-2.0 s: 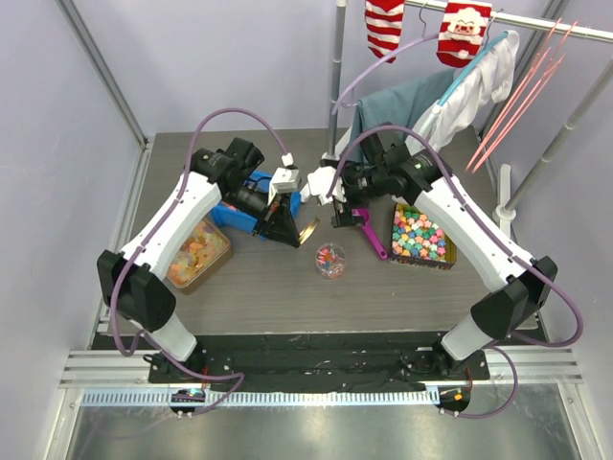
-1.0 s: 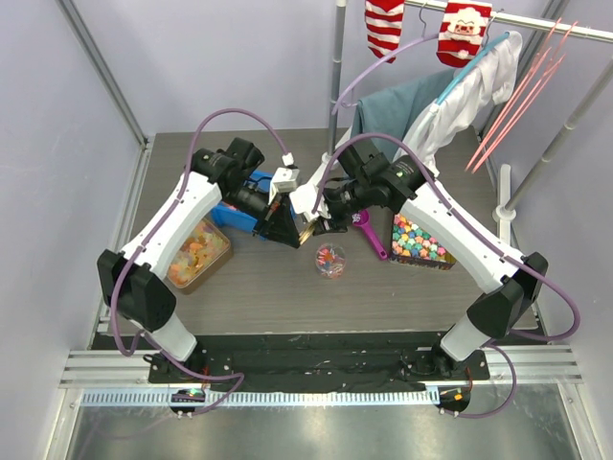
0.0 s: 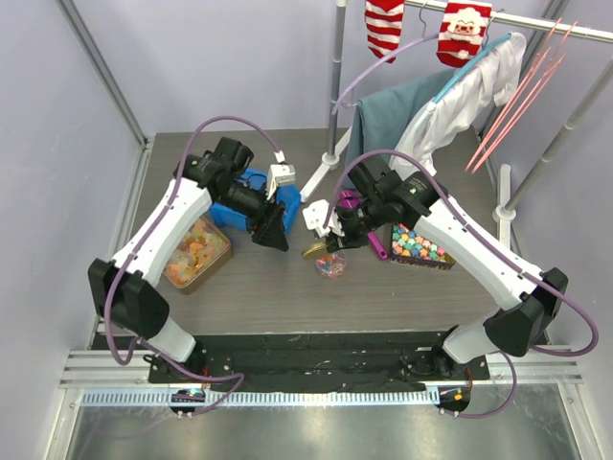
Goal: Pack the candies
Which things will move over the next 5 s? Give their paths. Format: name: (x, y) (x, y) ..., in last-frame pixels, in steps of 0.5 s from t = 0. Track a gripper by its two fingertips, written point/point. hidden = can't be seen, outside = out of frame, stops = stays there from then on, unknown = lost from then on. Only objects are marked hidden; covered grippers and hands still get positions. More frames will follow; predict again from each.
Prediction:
gold jar lid: (315, 249) (315, 254) (309, 248) (308, 251) (306, 253) (306, 242) (305, 238) (302, 237) (302, 239) (304, 238) (304, 227)
robot's left gripper: (286, 232)/(289, 248) (265, 219)/(277, 244) (273, 219)/(284, 243) (288, 218)/(296, 241) (292, 220)/(298, 242) (295, 228)/(299, 247) (297, 232)/(299, 245) (296, 233)/(298, 253) (296, 242)/(296, 245) stops
robot's right gripper: (328, 249)/(326, 244) (326, 253)/(325, 248) (320, 248)/(320, 243) (312, 249)/(311, 244) (315, 252)/(314, 247) (310, 242)/(309, 237) (310, 237)/(310, 232) (310, 236)/(310, 231) (309, 236)/(308, 232) (310, 235)/(309, 224) (312, 228)/(313, 205)

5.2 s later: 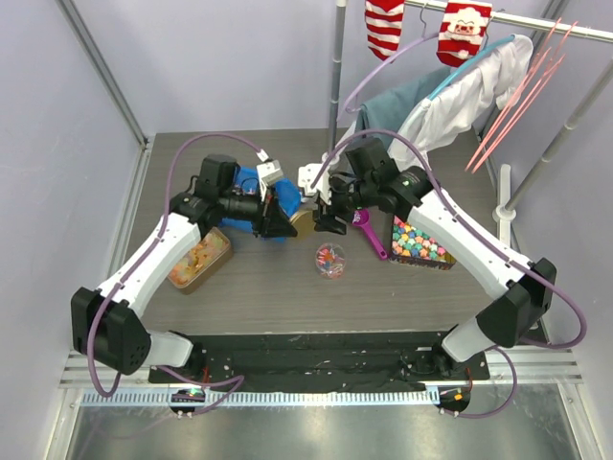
gold jar lid: (304, 224) (298, 205) (299, 203) (297, 203) (294, 202) (293, 202) (292, 203) (292, 203) (292, 203) (292, 204) (302, 217)
robot's left gripper: (297, 230)/(297, 232) (294, 209)/(295, 210) (295, 201)/(295, 201) (294, 201)/(294, 201) (294, 202)/(294, 201) (292, 201)/(293, 200) (292, 202)/(292, 202) (292, 203)/(292, 203) (291, 203)/(291, 202) (290, 203)/(291, 203) (284, 204)/(289, 203)
robot's right gripper: (315, 228)/(316, 203) (324, 231)/(326, 193) (311, 220)/(318, 182) (306, 215)/(314, 177) (300, 216)/(306, 178) (299, 217)/(305, 179) (297, 219)/(303, 182) (297, 219)/(303, 184) (297, 219)/(303, 184) (297, 219)/(303, 187) (308, 231)/(313, 199)

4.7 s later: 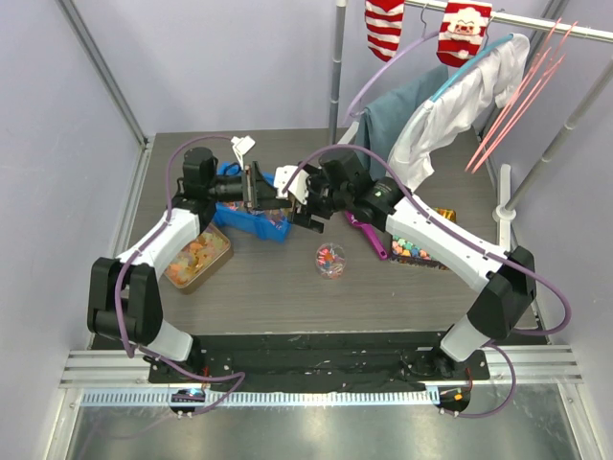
gold jar lid: (292, 204) (311, 230) (323, 249) (325, 252) (326, 255) (328, 258) (330, 258) (331, 259) stops
robot's left gripper: (288, 205)/(291, 203) (282, 206)/(288, 210) (293, 242)/(304, 265) (280, 255)/(293, 280) (270, 239)/(286, 264) (269, 238)/(285, 261) stops
robot's right gripper: (298, 220)/(304, 188) (324, 244)/(325, 212) (341, 263)/(337, 232) (338, 264)/(338, 236) (332, 266)/(333, 239) (334, 270)/(334, 244) (339, 271)/(339, 243) (337, 270)/(338, 243) (339, 274)/(339, 247) stops

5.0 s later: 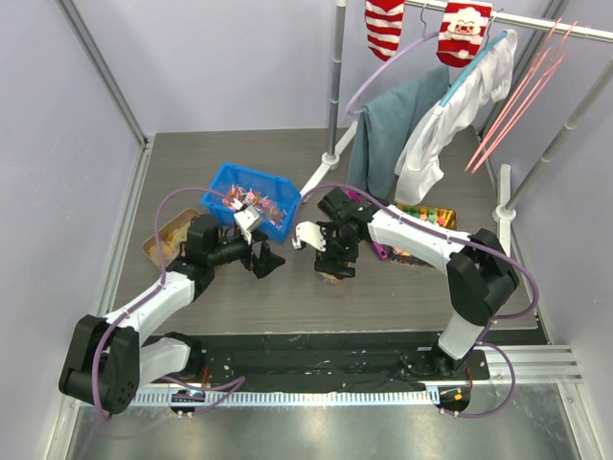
gold jar lid: (332, 264) (332, 264) (331, 263) (333, 262) (334, 261) (339, 264) (341, 265) (344, 268) stops
clear jar of candies: (332, 266) (332, 266) (331, 266) (333, 266) (334, 265) (339, 268) (341, 269) (344, 273) stops
robot's left gripper: (267, 237)/(284, 259) (268, 237)/(285, 260) (292, 250)/(304, 280) (309, 254)/(320, 284) (318, 256)/(329, 285) (329, 262)/(337, 293) (331, 261)/(340, 291) (339, 264)/(346, 295) (339, 260)/(348, 290) stops
robot's right gripper: (339, 276)/(339, 249) (339, 277)/(339, 247) (346, 275)/(346, 245) (353, 266)/(354, 236) (358, 265)/(363, 235) (352, 267)/(356, 239) (359, 260)/(369, 233) (357, 261)/(366, 235) (352, 269)/(357, 247) (349, 268)/(353, 254) (348, 261)/(352, 249)

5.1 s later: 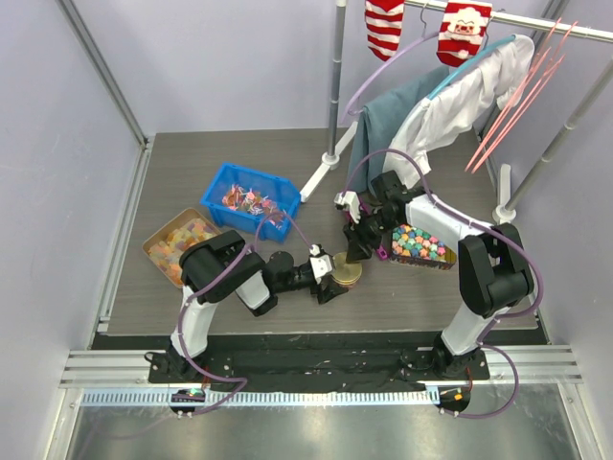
robot's right gripper: (348, 260)/(352, 249) (353, 258)/(355, 251) (358, 265)/(359, 260) (363, 275)/(364, 270) (347, 251)/(349, 245) (343, 255)/(343, 251) (349, 259)/(350, 255) (360, 267)/(361, 263) (363, 273)/(364, 268) (342, 253)/(343, 248) (337, 257)/(338, 253)

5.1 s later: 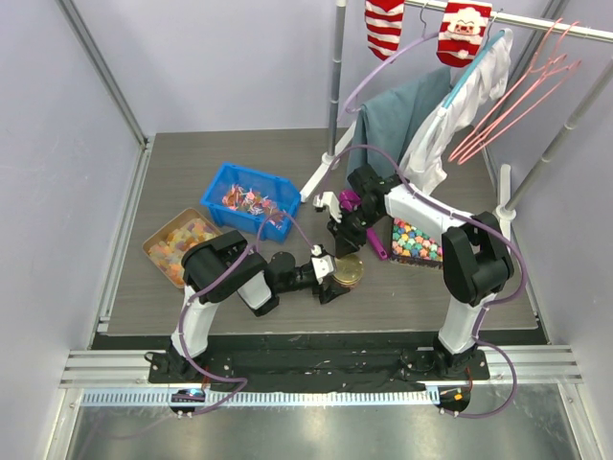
robot's right gripper: (337, 257)/(338, 253) (354, 261)/(355, 257) (366, 277)/(367, 273) (348, 252)/(349, 247) (339, 257)/(340, 253) (352, 260)/(353, 256) (364, 280)/(365, 276) (359, 269)/(360, 263) (342, 257)/(344, 249) (341, 259)/(341, 252) (344, 260)/(344, 255)

